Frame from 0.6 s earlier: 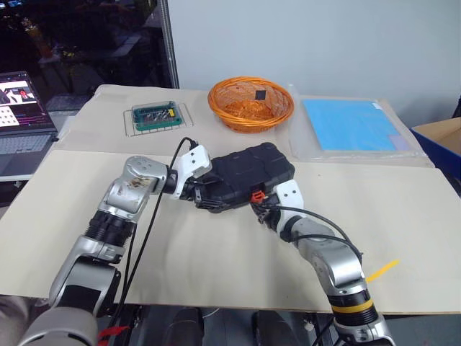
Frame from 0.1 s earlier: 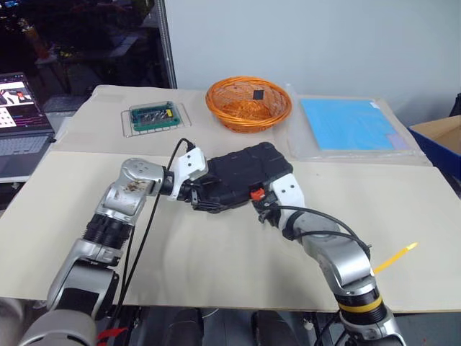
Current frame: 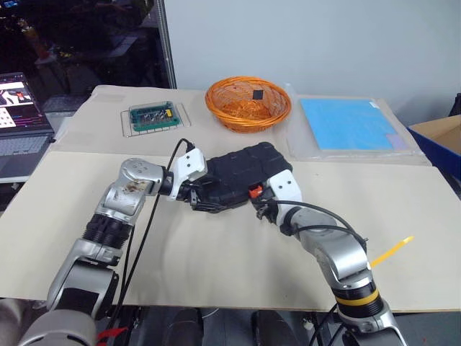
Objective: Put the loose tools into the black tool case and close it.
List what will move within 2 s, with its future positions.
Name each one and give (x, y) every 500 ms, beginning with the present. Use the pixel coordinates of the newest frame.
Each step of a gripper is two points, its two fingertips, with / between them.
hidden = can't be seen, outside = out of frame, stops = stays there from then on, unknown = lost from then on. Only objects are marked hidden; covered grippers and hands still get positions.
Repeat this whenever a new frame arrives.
black tool case with orange latch: (243, 176) (242, 176) (241, 177) (238, 178) (233, 181)
right gripper: (252, 202)/(262, 185) (252, 206)/(258, 186) (251, 210)/(254, 186) (249, 214)/(250, 188) (244, 218)/(246, 191)

